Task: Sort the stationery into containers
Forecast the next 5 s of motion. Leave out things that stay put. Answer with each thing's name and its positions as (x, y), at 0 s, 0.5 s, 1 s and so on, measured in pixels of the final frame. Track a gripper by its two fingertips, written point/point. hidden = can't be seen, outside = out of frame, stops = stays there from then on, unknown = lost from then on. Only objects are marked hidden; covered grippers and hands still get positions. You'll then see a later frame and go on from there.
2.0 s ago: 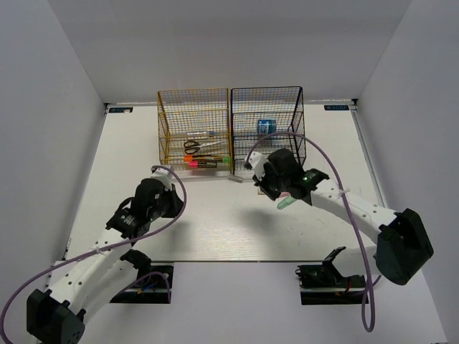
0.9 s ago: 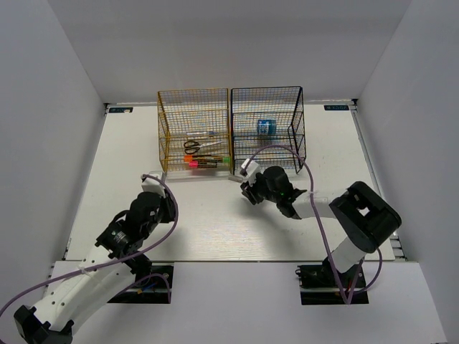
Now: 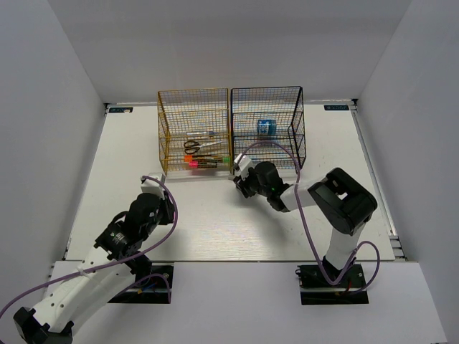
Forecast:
grey eraser stick: (235, 178) (231, 179) (229, 179) (230, 178) (231, 182) (237, 175) hidden hidden hidden hidden (286, 150)
robot's left gripper: (169, 206)/(174, 206) (168, 207)/(173, 207) (167, 208)/(172, 208) (166, 207)/(171, 207) (166, 207)/(171, 207) (166, 207)/(171, 207) (170, 206)/(175, 206) (172, 209)/(179, 210) (190, 212)/(190, 212) (247, 194)/(251, 198) (258, 186)/(263, 199)
robot's right gripper: (236, 185)/(243, 178) (234, 183)/(237, 178) (232, 187)/(237, 181) (231, 184)/(236, 177) (234, 180)/(234, 180) (239, 177)/(239, 176) (268, 142)/(268, 141) (277, 131)/(278, 130) (282, 124)/(282, 124) (293, 164)/(293, 164) (293, 188)/(298, 182)

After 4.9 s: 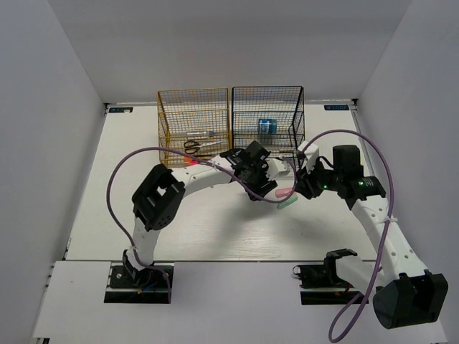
robot's left gripper: (257, 187)/(262, 199) (260, 184)/(265, 197) (260, 182)/(264, 194) (260, 190)/(260, 191) (261, 127)/(263, 128) (262, 116)/(263, 117) (256, 118)/(259, 119) (235, 131)/(253, 141) (186, 210)/(194, 217) (181, 213)/(191, 221) (182, 215)/(192, 223)
robot's right gripper: (293, 188)/(299, 181) (293, 188)/(299, 182) (293, 190)/(299, 183) (299, 186)/(299, 186) (296, 188)/(303, 182) (295, 190)/(302, 183) (295, 191)/(302, 184) (292, 198)/(293, 190) (288, 191)/(288, 184) (288, 192)/(287, 184) (287, 193)/(286, 187)

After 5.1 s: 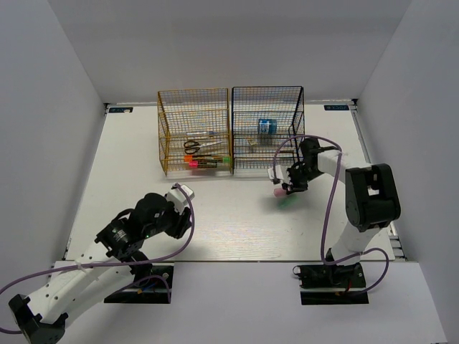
pink translucent case: (285, 191) (283, 193) (280, 157) (275, 147) (269, 156) stops
green translucent case: (288, 202) (288, 204) (288, 204) (288, 204) (288, 204) (288, 204) (288, 204) (287, 193) (281, 153) hidden (259, 163)
robot's left gripper: (182, 215)/(192, 223) (182, 215)/(191, 223) (183, 216)/(192, 224) (184, 218)/(193, 226) (184, 218)/(193, 226) (185, 218)/(194, 226) (185, 219)/(194, 226) (185, 219)/(194, 227) (185, 219)/(194, 227) (188, 222)/(191, 224) (170, 207)/(191, 214)
robot's right gripper: (287, 192)/(286, 189) (285, 195)/(285, 191) (281, 159)/(282, 154) (279, 144)/(283, 134) (281, 205)/(276, 188) (285, 212)/(282, 196) (288, 208)/(286, 201) (284, 194)/(284, 190) (280, 148)/(282, 143) (281, 146)/(281, 146) (278, 172)/(297, 162)

